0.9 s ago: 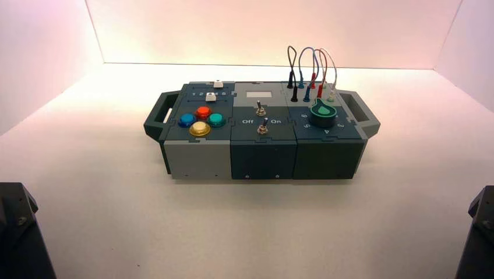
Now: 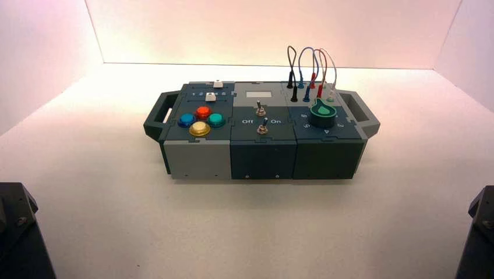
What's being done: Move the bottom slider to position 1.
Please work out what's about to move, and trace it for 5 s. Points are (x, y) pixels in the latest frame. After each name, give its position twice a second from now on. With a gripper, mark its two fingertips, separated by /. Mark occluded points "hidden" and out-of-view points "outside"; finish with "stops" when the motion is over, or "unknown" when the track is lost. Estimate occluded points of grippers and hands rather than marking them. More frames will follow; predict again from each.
white slider knob: (211, 97) (211, 97) (211, 97) (211, 97) (211, 97) (211, 97) (211, 97) (211, 97) (208, 97) (198, 97) (192, 97)
robot's left gripper: outside (160, 17)/(160, 17) (178, 43)/(178, 43) (193, 49)/(193, 49) (213, 72)/(213, 72) (215, 84)/(215, 84) (224, 90)/(224, 90) (224, 96)/(224, 96) (222, 96)/(222, 96) (211, 96)/(211, 96) (201, 97)/(201, 97)
robot's right gripper: outside outside outside (402, 5)/(403, 5) (400, 14)/(400, 14) (380, 27)/(380, 27) (377, 23)/(377, 23) stops

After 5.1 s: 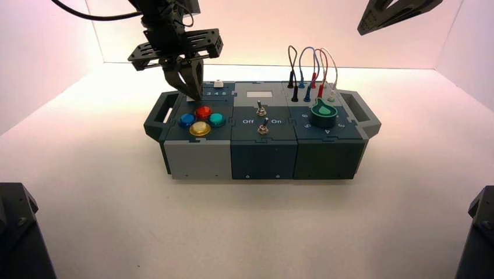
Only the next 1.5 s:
robot's left gripper: (201, 97)/(201, 97) (199, 86)/(199, 86) (175, 72)/(175, 72) (169, 47)/(170, 47)
robot's right gripper: (376, 23)/(377, 23) (377, 22)/(377, 22) (378, 24)/(378, 24) (380, 35)/(380, 35)

